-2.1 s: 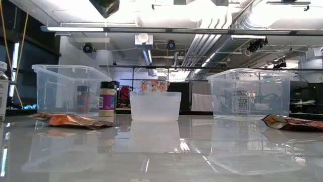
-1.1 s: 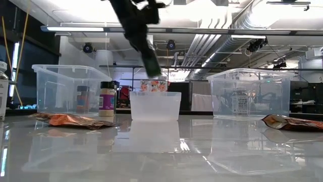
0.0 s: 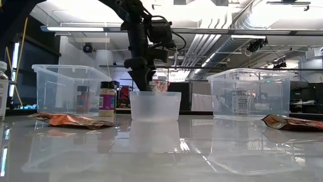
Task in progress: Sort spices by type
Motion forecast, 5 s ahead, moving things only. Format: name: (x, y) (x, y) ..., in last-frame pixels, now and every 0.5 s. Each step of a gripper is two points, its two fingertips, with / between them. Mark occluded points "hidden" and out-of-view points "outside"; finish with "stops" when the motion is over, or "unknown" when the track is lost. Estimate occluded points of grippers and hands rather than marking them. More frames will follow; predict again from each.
white-label seasoning jar: (2, 92) (2, 92) (2, 92) (2, 92) (2, 92) (2, 92) (2, 92) (4, 91) (27, 76) (129, 17) (190, 23)
robot's left gripper: (149, 92)/(144, 94) (157, 52)/(158, 49) (107, 34)/(106, 21) (46, 32)/(40, 13) outside outside outside outside outside/(1, 78) (127, 9)/outside (188, 25)/(191, 19)

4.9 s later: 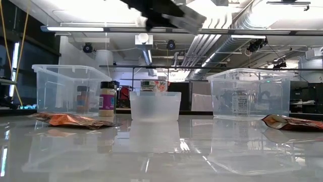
white-label seasoning jar: (188, 19) (198, 41) (194, 35) (192, 32) (191, 28) (191, 26) (192, 27) (198, 26) (210, 25) (221, 30) (229, 64)
robot's left gripper: (180, 24)/(182, 16) (190, 44)/(195, 40) (186, 35)/(188, 34) (186, 35)/(187, 35) (183, 31)/(184, 31) (185, 26)/(186, 26) (186, 27)/(186, 27) (179, 32)/(182, 33) (157, 48)/(162, 41) (143, 42)/(149, 31) (137, 32)/(145, 20)
robot's right gripper: outside (201, 5)/(201, 5) outside/(194, 5) (192, 18)/(191, 21) (193, 19)/(193, 23) (192, 20)/(189, 23) (188, 27)/(187, 28) (194, 29)/(192, 30) (208, 27)/(209, 30) (217, 30)/(222, 33) (226, 65)/(235, 67)

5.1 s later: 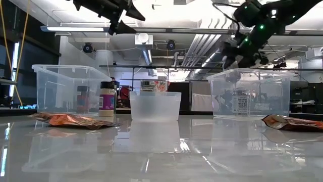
white-label seasoning jar: (231, 71) (230, 88) (232, 106) (234, 110) stops
robot's left gripper: (137, 32)/(145, 20) (137, 32)/(145, 21) (137, 32)/(145, 21) (136, 18)/(139, 3) (132, 20)/outside (124, 30)/(119, 1) (113, 36)/(110, 10) (112, 57)/(111, 53) (114, 64)/(113, 67) (111, 70)/(111, 71) (111, 75)/(111, 75)
robot's right gripper: (225, 68)/(234, 70) (226, 72)/(237, 75) (223, 76)/(235, 78) (205, 26)/(213, 33) (192, 23)/(199, 32) (189, 14)/(194, 26) (185, 0)/(189, 16) outside/(187, 11) outside/(187, 9) outside/(188, 13) outside/(188, 14)

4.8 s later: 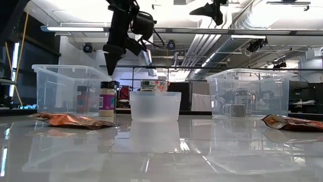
robot's left gripper: (110, 75)/(110, 75) (111, 77)/(111, 77) (110, 81)/(110, 81) (105, 84)/(105, 84) (107, 80)/(107, 80) (108, 73)/(108, 73) (109, 58)/(108, 58) (113, 59)/(108, 55) (117, 60)/(111, 54) (113, 68)/(104, 63) (113, 78)/(104, 75)
robot's right gripper: outside/(188, 14) outside/(189, 14) outside/(189, 14) outside/(189, 15) (185, 0)/(189, 15) (185, 2)/(190, 17) (185, 2)/(190, 17) (188, 8)/(192, 22) stops

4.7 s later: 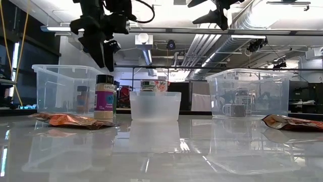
purple-label garlic powder bottle: (104, 97) (103, 97) (103, 97) (109, 50) (76, 54) (73, 87) (68, 95) (64, 102) (61, 107) stops
robot's left gripper: (111, 71)/(102, 67) (112, 84)/(103, 81) (110, 91)/(105, 90) (117, 28)/(118, 27) (75, 50)/(80, 51) (75, 82)/(80, 82) (76, 84)/(83, 84) (90, 46)/(98, 43) (111, 35)/(117, 25) (118, 65)/(120, 64) (113, 80)/(114, 80)
robot's right gripper: (188, 8)/(193, 23) (188, 8)/(193, 23) (188, 8)/(193, 23) (188, 8)/(193, 23) (188, 8)/(193, 23) (188, 8)/(193, 23) (188, 8)/(193, 23) (188, 8)/(193, 23) outside/(188, 8) (173, 8)/(178, 23) (176, 4)/(178, 19)

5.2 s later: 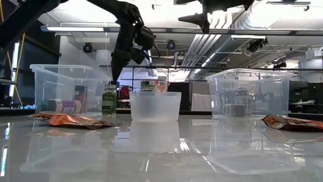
green herb jar with metal lid: (110, 100) (110, 100) (109, 100) (109, 100) (112, 95) (127, 70) (138, 61) (141, 75) (143, 89) (145, 97) (145, 98)
robot's left gripper: (113, 80)/(114, 80) (112, 85)/(112, 84) (112, 86)/(112, 85) (105, 89)/(105, 88) (106, 89)/(106, 89) (122, 75)/(124, 75) (138, 29)/(138, 26) (142, 58)/(140, 56) (144, 76)/(141, 75) (146, 77)/(143, 74) (143, 42)/(143, 36)
robot's right gripper: (177, 4)/(179, 20) (176, 4)/(178, 19) (177, 6)/(179, 21) (177, 7)/(180, 22) (177, 7)/(180, 22) outside/(187, 11) outside/(197, 9) outside/(197, 11) outside/(198, 13) stops

